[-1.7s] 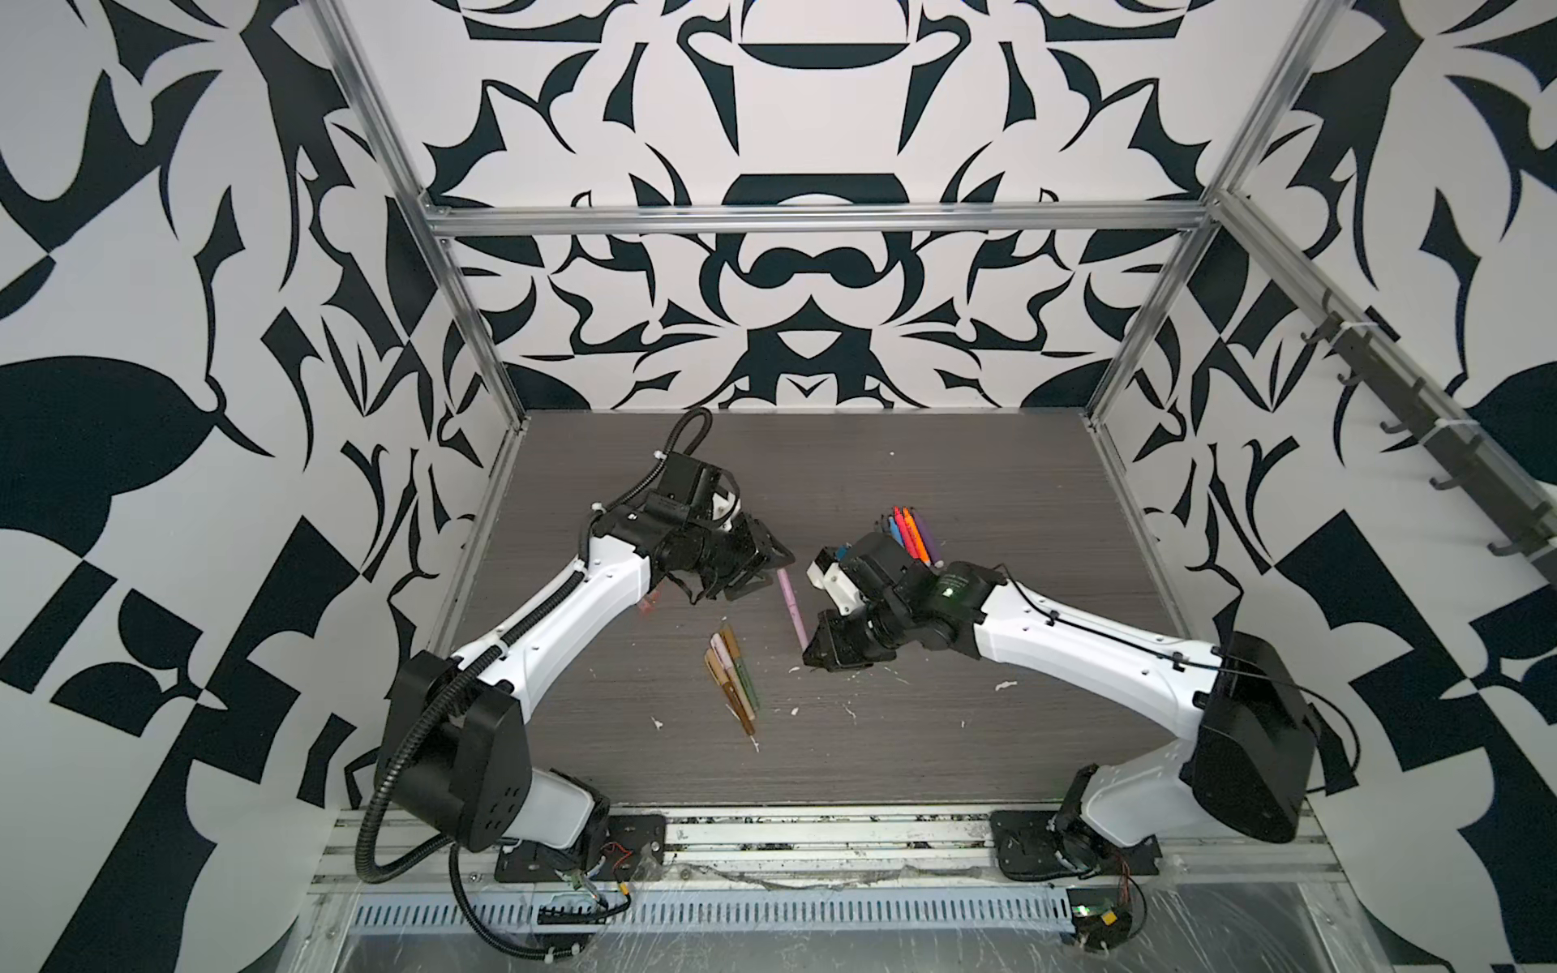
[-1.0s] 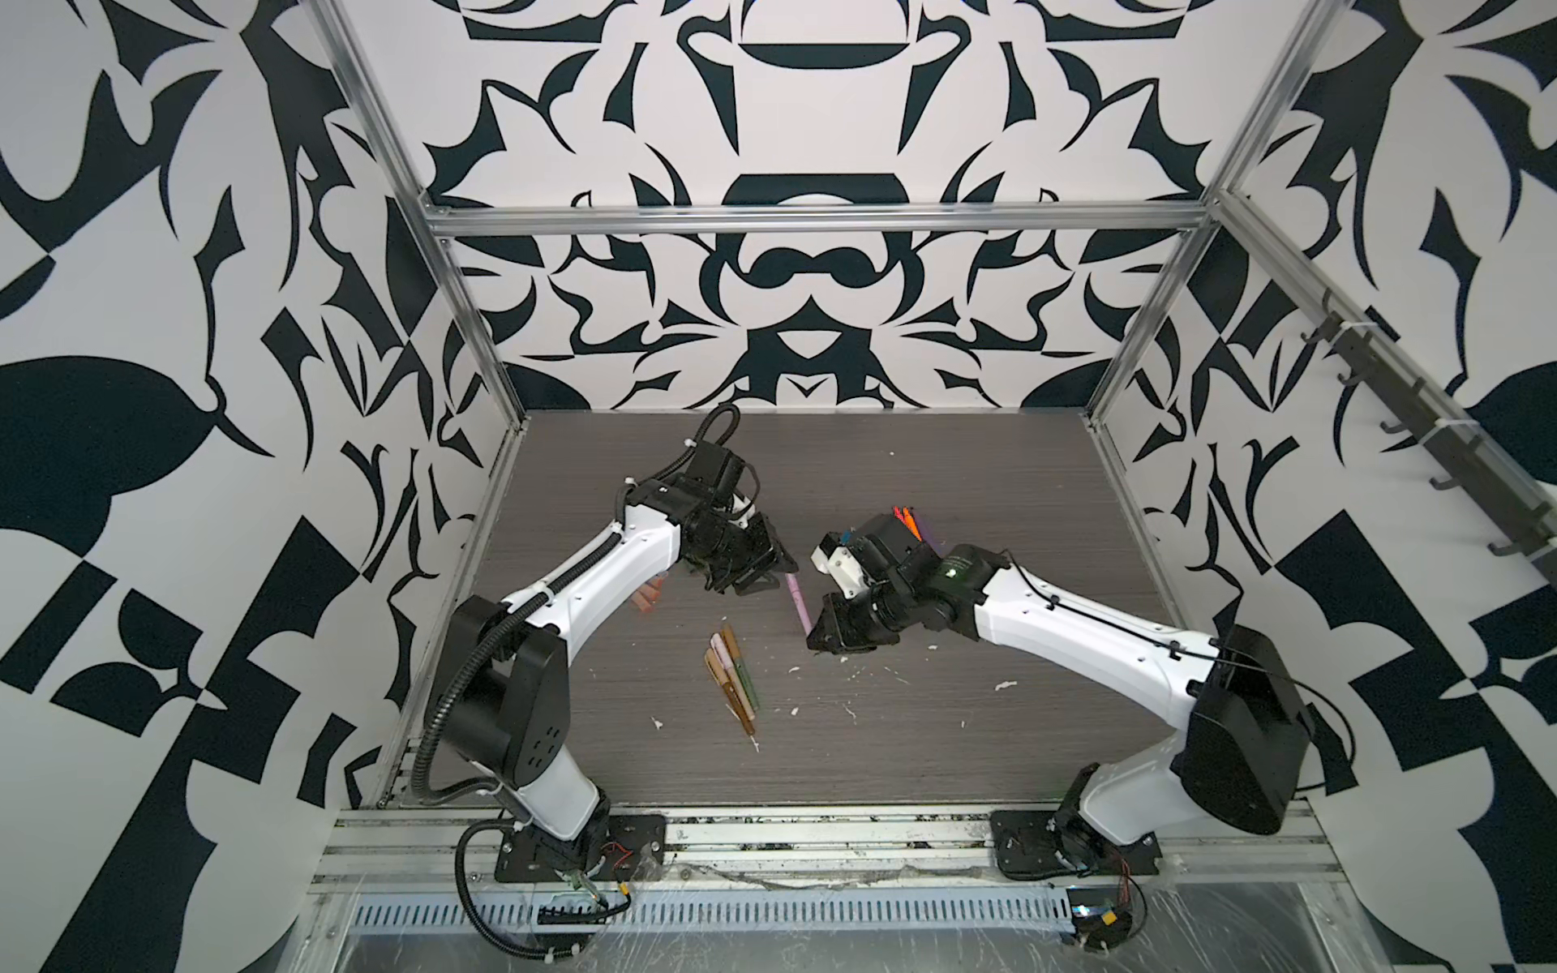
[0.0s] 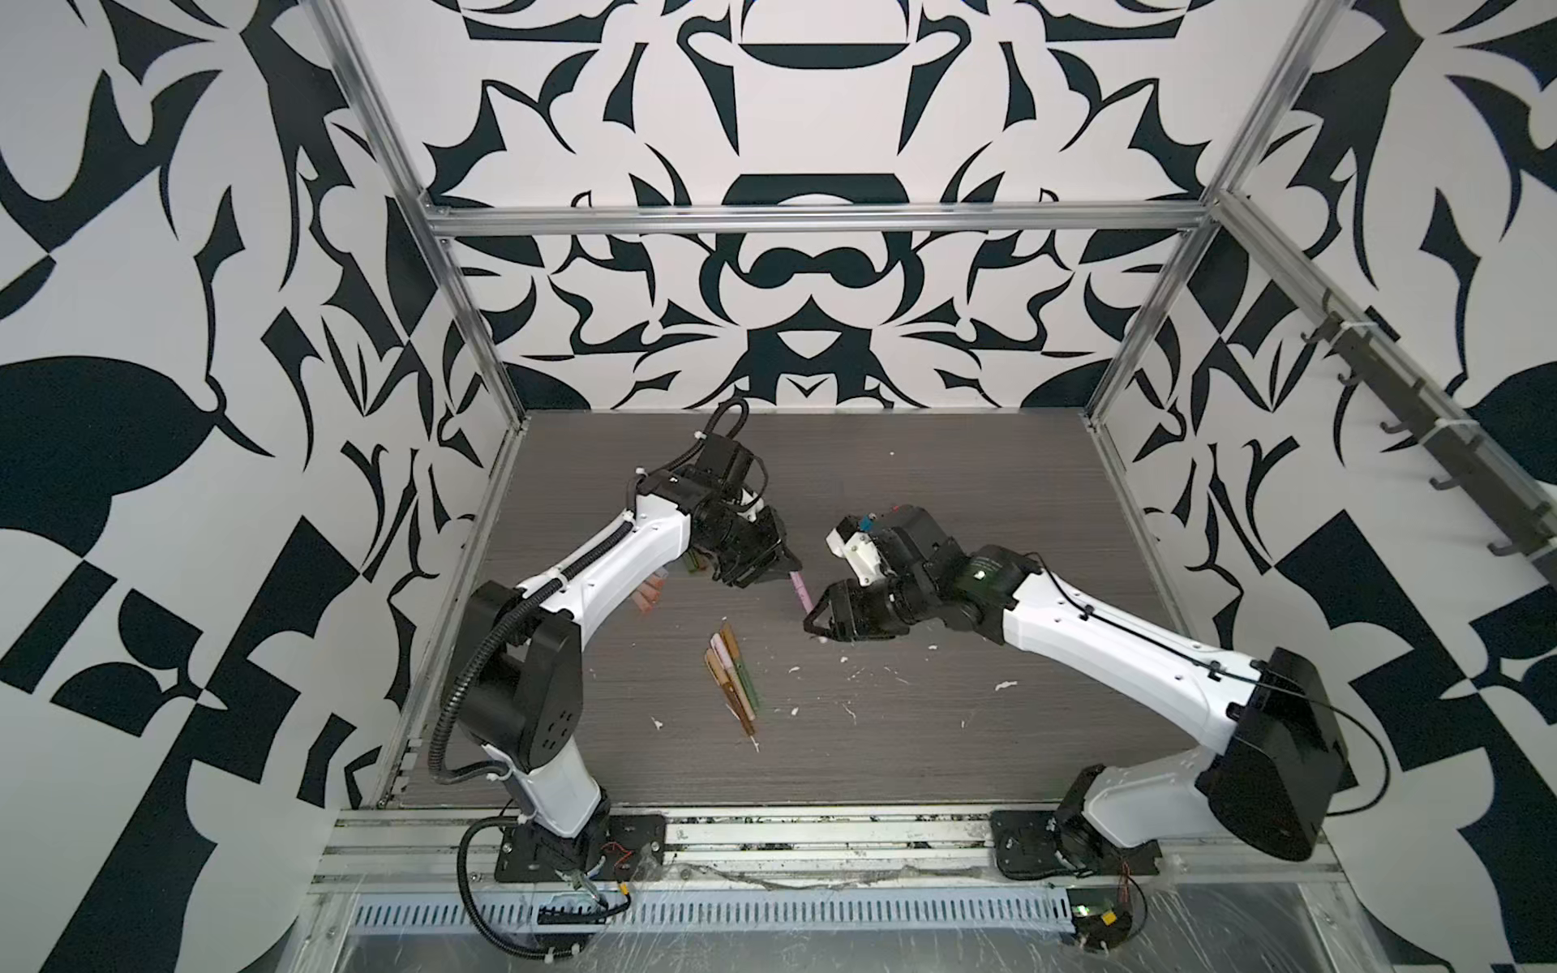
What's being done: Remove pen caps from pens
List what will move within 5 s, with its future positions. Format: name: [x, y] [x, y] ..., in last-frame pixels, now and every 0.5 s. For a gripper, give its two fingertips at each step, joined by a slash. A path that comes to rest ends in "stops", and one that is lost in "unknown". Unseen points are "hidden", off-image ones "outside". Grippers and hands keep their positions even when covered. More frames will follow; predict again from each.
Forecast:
pink pen body: [810, 611] [820, 601] [825, 594] [827, 596] [852, 638] [866, 645] [876, 649] [878, 649] [881, 647] hidden hidden
pink pen cap: [795, 577] [803, 565] [810, 559] [812, 562] [764, 478] [707, 516] [676, 555] stops
left gripper: [800, 567]/[788, 577] [808, 554]/[796, 565] [814, 547]/[802, 559] [817, 549]/[805, 559] [767, 465]/[755, 477] [710, 504]/[697, 513] [681, 542]/[669, 547] [683, 542]/[669, 549] [689, 540]/[667, 550] [693, 525]/[675, 543] [693, 535]/[674, 557]
right gripper: [805, 625]/[817, 620] [812, 622]/[825, 616] [815, 617]/[830, 609] [815, 613]/[832, 606] [840, 657]/[857, 650] [851, 662]/[868, 655] [861, 667]/[878, 659] [863, 669]/[880, 661] [866, 667]/[883, 659] [836, 576]/[851, 573] [832, 574]/[849, 569]

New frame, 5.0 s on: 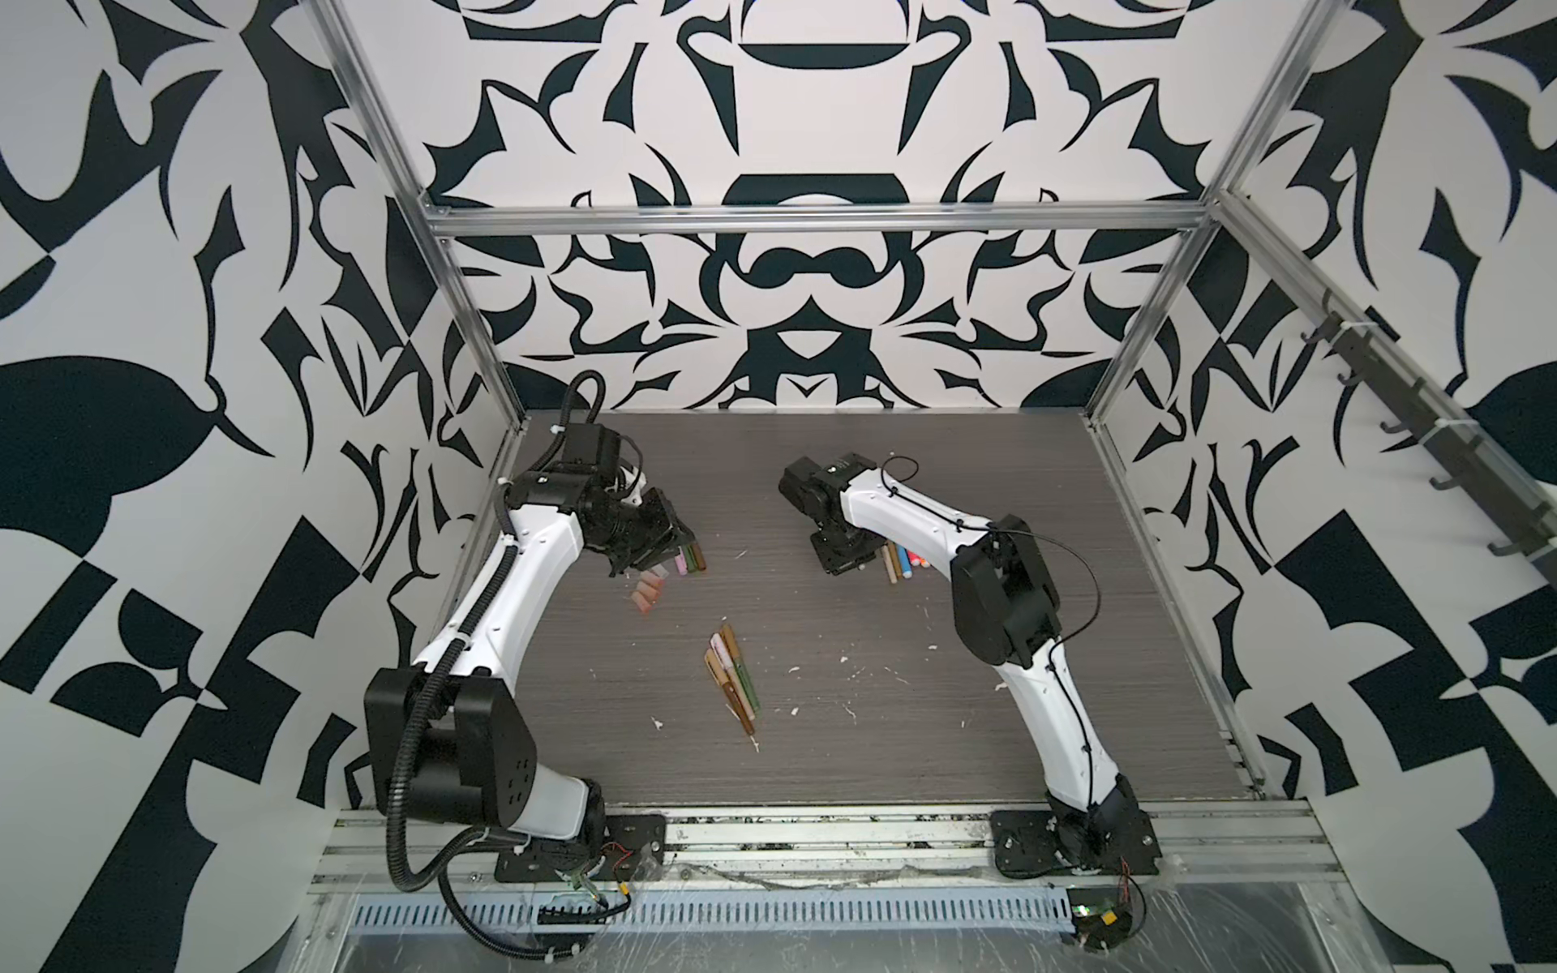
left gripper: [693, 535]/[674, 557] [699, 535]/[680, 557] [705, 539]/[685, 561] [709, 540]/[690, 562] [708, 540]/[689, 562] [703, 540]/[683, 562] [698, 540]/[679, 562] [699, 540]/[679, 562] [700, 540]/[680, 562] [709, 542]/[689, 563] [748, 549]/[729, 571]
right gripper: [832, 574]/[849, 569] [838, 574]/[857, 569] [839, 580]/[859, 577] [748, 706]/[765, 717] [723, 718]/[740, 736] [729, 715]/[747, 723] [740, 712]/[757, 708] [753, 698]/[765, 693] [756, 697]/[767, 692] [767, 691]/[777, 686] [808, 669]/[819, 664]

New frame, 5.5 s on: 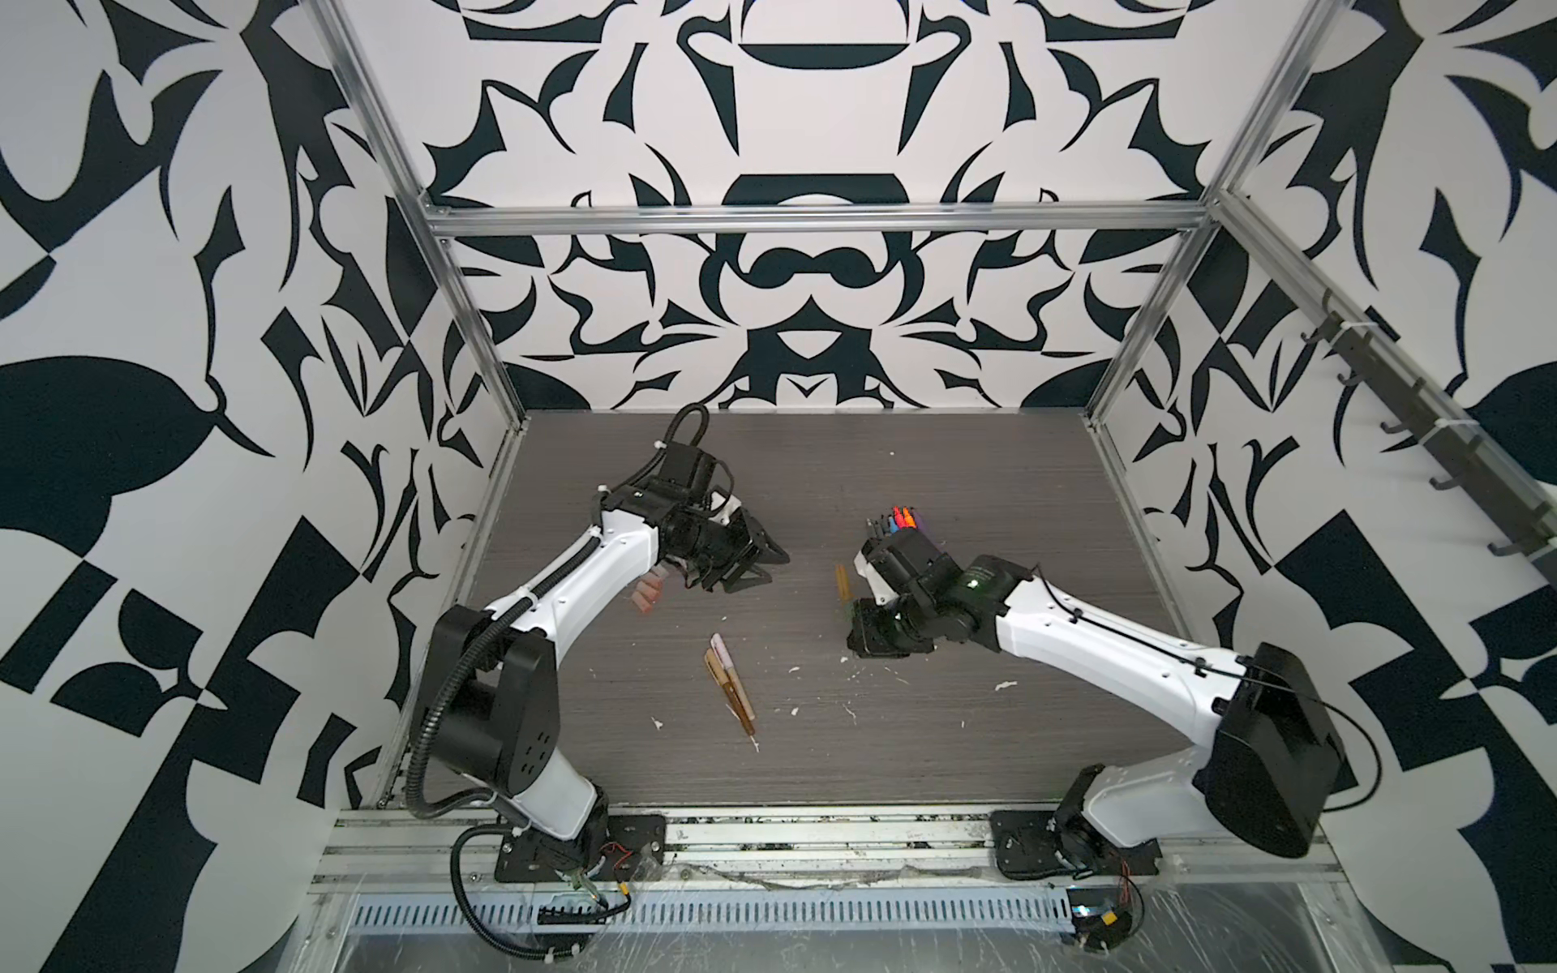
green pen body: [849, 615] [854, 608] [844, 613] [842, 606] [845, 601] [852, 599] [868, 640] [868, 647] [867, 645] [864, 641] [864, 630]
ochre pen cap: [842, 581] [847, 574] [834, 579] [832, 572] [835, 566] [826, 546] [762, 501] [679, 550] [669, 556] stops
left gripper: [788, 557]/[769, 579] [839, 552]/[817, 574] [844, 555]/[822, 574] [842, 559]/[825, 572] [845, 552]/[828, 563] [833, 532]/[819, 541] [764, 489]/[752, 499] [681, 535]/[669, 542] [673, 543]/[661, 551] stops
right gripper: [849, 647]/[861, 642] [852, 635]/[864, 630] [842, 635]/[854, 630] [842, 628]/[854, 623] [841, 623]/[854, 618] [843, 624]/[858, 619] [861, 676]/[876, 671] [861, 684]/[876, 679] [859, 682]/[874, 677] [859, 679]/[873, 674] [861, 667]/[873, 662]

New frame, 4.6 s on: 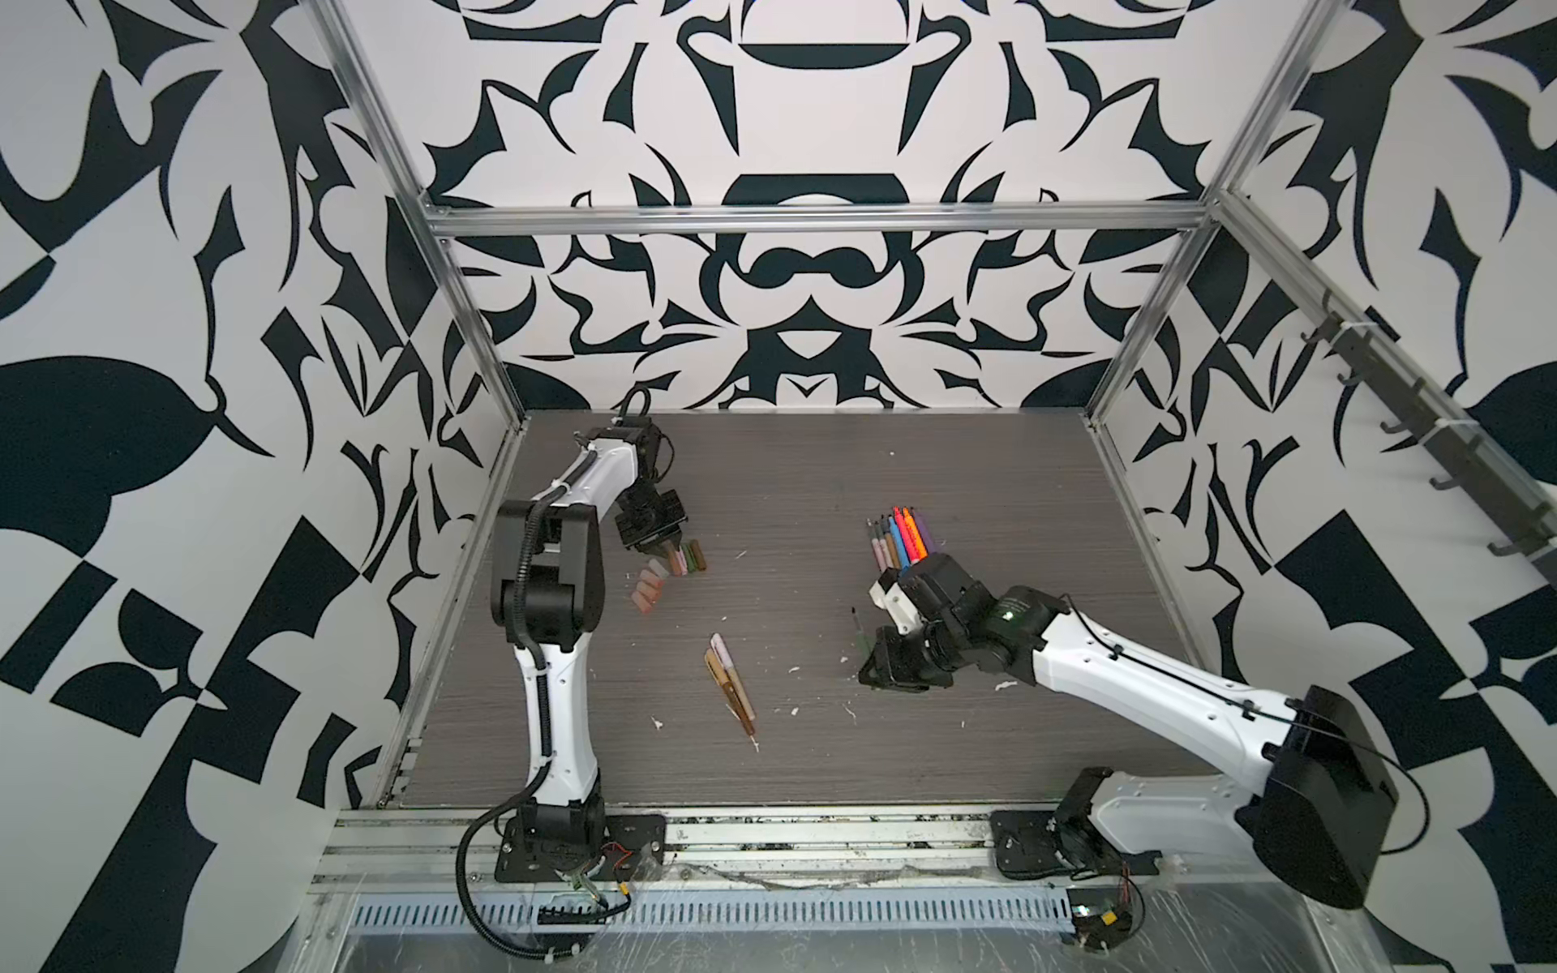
green pen body: [864, 640] [864, 628] hidden hidden [873, 557] stops
left gripper: [676, 547]/[659, 555] [681, 540]/[659, 550] [698, 506]/[681, 523] [703, 523]/[684, 542] [705, 525]/[686, 545] [703, 529]/[683, 550] stops
right gripper: [859, 679]/[873, 674] [861, 664]/[873, 659] [859, 577]/[871, 574] [852, 579]/[864, 577] [847, 572]/[866, 569] [804, 629]/[824, 626] [762, 686]/[782, 683] [739, 720]/[757, 716] [735, 718]/[750, 714] [738, 715]/[750, 710] [756, 701]/[768, 698]

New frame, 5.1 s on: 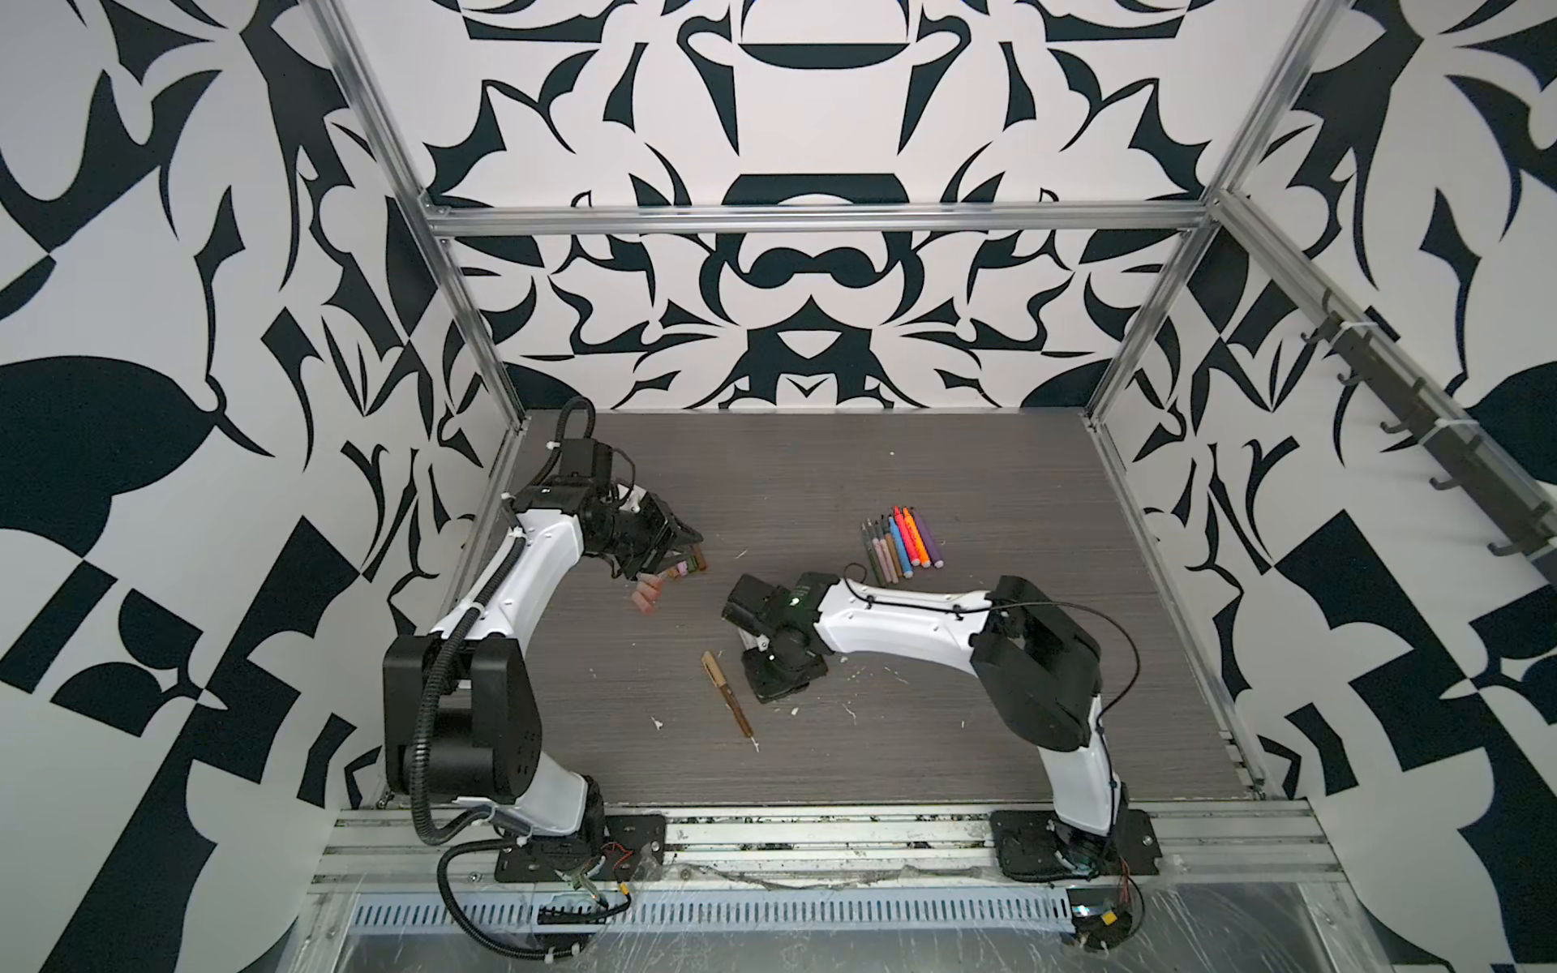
tan pen body: hidden [786, 657] [786, 657] hidden hidden hidden [852, 612] [853, 615] [854, 613] stops
pale pink pen cap: hidden [776, 620] [776, 620] hidden hidden hidden [839, 578] stops
left gripper: [703, 538]/[684, 559] [762, 561]/[742, 581] [762, 557]/[742, 579] [754, 555]/[735, 577] [758, 556]/[739, 577] [782, 561]/[763, 583] [825, 569]/[806, 589] [845, 573]/[827, 589] [850, 573]/[835, 585] stops
right gripper: [759, 698]/[771, 696] [820, 659]/[836, 656] [774, 684]/[795, 679] [772, 687]/[790, 681] [788, 686]/[800, 681] [827, 662]/[839, 658] [856, 643]/[868, 639] [856, 645]/[868, 640] [856, 640]/[868, 635] [855, 629]/[868, 624] [851, 621]/[863, 616]

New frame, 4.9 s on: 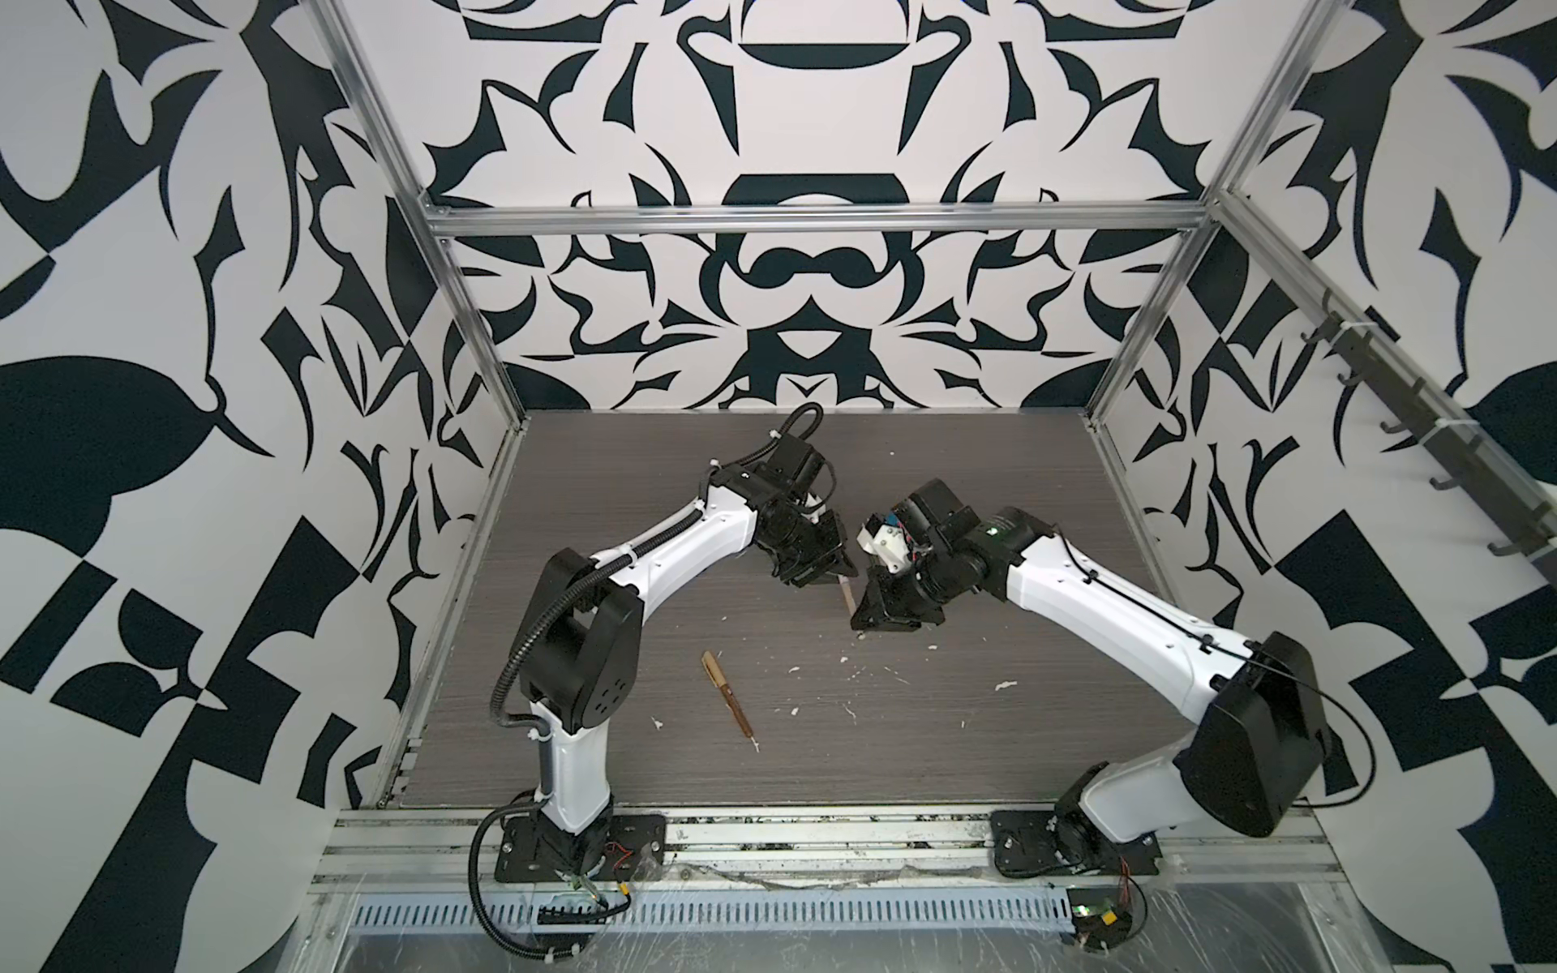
tan pen body: [852, 603] [854, 601] [856, 598] [862, 581] [854, 601] [849, 679] [863, 679] [862, 675] [863, 674] hidden hidden
pale pink pen cap: [842, 574] [843, 569] [844, 564] [849, 547] [831, 528] [765, 464] [711, 523] [705, 549] [707, 554] [716, 555] [726, 555]
left gripper: [854, 569]/[837, 577] [855, 564]/[838, 572] [856, 559]/[839, 567] [860, 540]/[843, 548] [842, 523]/[825, 531] [773, 455]/[758, 466] [719, 514]/[704, 520] [714, 539]/[695, 544] stops
right gripper: [852, 623]/[864, 618] [850, 612]/[862, 607] [849, 601]/[861, 596] [851, 580]/[865, 577] [845, 599]/[859, 597] [840, 681]/[855, 679] [856, 683]/[870, 681] [855, 682]/[869, 679] [856, 679]/[870, 677] [855, 642]/[869, 640] [854, 597]/[867, 595]

